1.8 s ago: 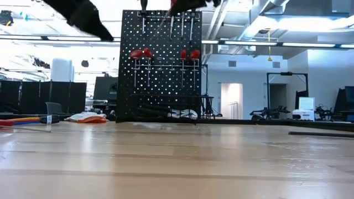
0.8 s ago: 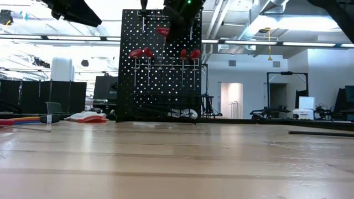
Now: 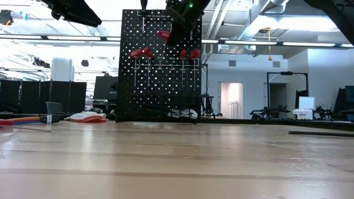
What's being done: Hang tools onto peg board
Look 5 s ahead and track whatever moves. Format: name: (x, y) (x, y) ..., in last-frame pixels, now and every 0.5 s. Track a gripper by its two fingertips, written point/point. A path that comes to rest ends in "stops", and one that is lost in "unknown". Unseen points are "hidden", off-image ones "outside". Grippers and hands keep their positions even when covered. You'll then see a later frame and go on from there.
red T-handle hex key: (164, 47) (164, 47) (164, 47) (165, 48) (164, 52) (161, 61) (160, 65) stops
red T-handle hex key: (14, 126) (14, 126) (14, 126) (14, 126) (14, 126) (14, 126) (14, 126) (14, 126) (14, 126) (14, 126) (22, 126)
robot's left gripper: (98, 24)/(101, 23) (98, 24)/(102, 22) (98, 24)/(102, 22) (98, 24)/(102, 22) (98, 24)/(102, 22) (98, 24)/(102, 22) (98, 25)/(101, 23) (95, 19)/(97, 16) (95, 18)/(97, 14) (95, 17)/(97, 14) (96, 15)/(98, 12)
robot's right gripper: (169, 45)/(171, 46) (170, 45)/(171, 46) (171, 43)/(172, 44) (170, 47)/(171, 47) (169, 47)/(171, 47) (166, 44)/(169, 45) (165, 38)/(167, 39) (136, 50)/(136, 51) (25, 79)/(37, 81) (18, 103)/(37, 107) (41, 138)/(48, 137)

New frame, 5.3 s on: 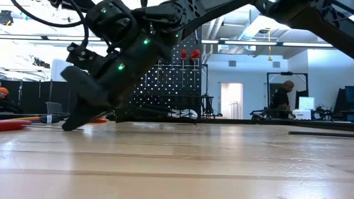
red T-handle hex key: (30, 127) (112, 128) (139, 128) (147, 91) (142, 30) hidden hidden hidden hidden hidden hidden
robot's left gripper: (97, 11)/(99, 10) (96, 13)/(99, 11) (96, 15)/(98, 11) (96, 14)/(99, 11) (99, 14)/(100, 12) outside outside outside outside outside outside
robot's right gripper: (89, 157)/(89, 157) (169, 144)/(169, 144) (183, 120)/(183, 121) (155, 155)/(158, 153) (136, 7)/(136, 7) outside outside outside outside outside outside

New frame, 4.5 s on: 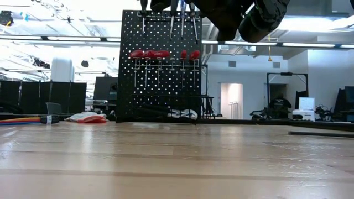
red T-handle hex key: hidden hidden (143, 14) (139, 18) (133, 23) (130, 25) (131, 22) (133, 22) (147, 27) (168, 34) (176, 41)
robot's left gripper: outside outside outside (126, 14)/(124, 14) (125, 13)/(124, 12) (126, 10)/(125, 9) (127, 8)/(126, 7) (128, 8)/(125, 6) (118, 31)/(118, 30) (117, 26)/(116, 25) (117, 25)/(117, 25)
robot's right gripper: outside outside outside (139, 57)/(141, 61) (172, 26)/(173, 28) (164, 3)/(168, 11) (131, 10)/(137, 16) (130, 7)/(132, 8) (158, 17)/(160, 17) (176, 26)/(177, 27) (178, 35)/(179, 36)

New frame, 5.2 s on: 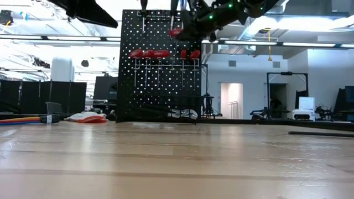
red T-handle hex key: (176, 44) (176, 47) (176, 48) (174, 58) (172, 66) stops
blue-handled hex key: (339, 135) (339, 135) (339, 135) (339, 135) (339, 135) (339, 135) (339, 135) (330, 134) (304, 133) (274, 132) (244, 132)
robot's left gripper: (117, 25)/(117, 24) (118, 25)/(118, 24) (118, 25)/(118, 24) (118, 25)/(118, 24) (118, 25)/(118, 24) (119, 23)/(119, 22) (119, 23)/(120, 22) (120, 21)/(120, 20) (120, 22)/(120, 21) (119, 24)/(120, 23) (114, 39)/(114, 38)
robot's right gripper: (178, 40)/(179, 41) (178, 43)/(180, 43) (178, 43)/(181, 44) (171, 43)/(178, 44) (186, 7)/(187, 8) (276, 53)/(271, 57) (332, 135)/(324, 134) (302, 139)/(302, 139) (270, 139)/(268, 139) (151, 111)/(146, 109) (244, 88)/(242, 89)

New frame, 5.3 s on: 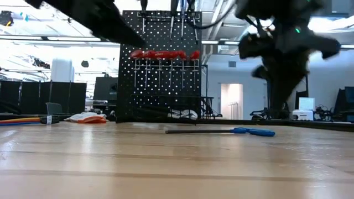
blue-handled hex key: (226, 132) (196, 131) (180, 130) (180, 130) (180, 130) (178, 130) (164, 110) (163, 87) (161, 64) (177, 52) (190, 36)
robot's left gripper: (149, 49)/(148, 49) (156, 105)/(156, 106) (173, 122)/(175, 122) (191, 107)/(195, 108) (181, 126)/(186, 128) (179, 136)/(179, 136) (166, 86)/(166, 86) (155, 59)/(155, 59) (158, 60)/(158, 60) (169, 71)/(178, 73) (183, 67)/(189, 67)
robot's right gripper: (275, 114)/(274, 114) (198, 114)/(198, 114) (218, 93)/(218, 93) (223, 88)/(223, 88) (230, 87)/(230, 87) (226, 84)/(226, 84) (214, 80)/(213, 89) (177, 60)/(181, 73) (176, 58)/(176, 59) (197, 42)/(196, 42) (212, 17)/(211, 18)

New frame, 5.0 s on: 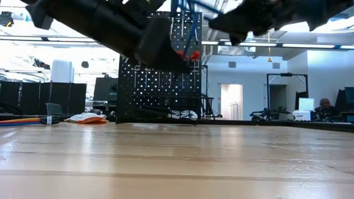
blue-handled hex key: (190, 36) (191, 34) (183, 42) (159, 8) (159, 14) (156, 22) (155, 27) stops
robot's left gripper: (182, 67)/(188, 68) (186, 68)/(186, 68) (174, 76)/(174, 76) (167, 8)/(167, 8) (166, 22)/(166, 22) (162, 30)/(162, 30) (160, 34)/(160, 34) (158, 38)/(160, 35) (158, 34)/(161, 29) (150, 34)/(153, 29) (128, 23)/(129, 19)
robot's right gripper: (211, 19)/(211, 20) (213, 19)/(212, 20) (223, 45)/(221, 50) (222, 59)/(220, 65) (226, 60)/(225, 66) (227, 60)/(225, 66) (226, 59)/(224, 65) (226, 59)/(224, 65) (226, 59)/(224, 65) (227, 58)/(225, 64) (249, 36)/(248, 41)

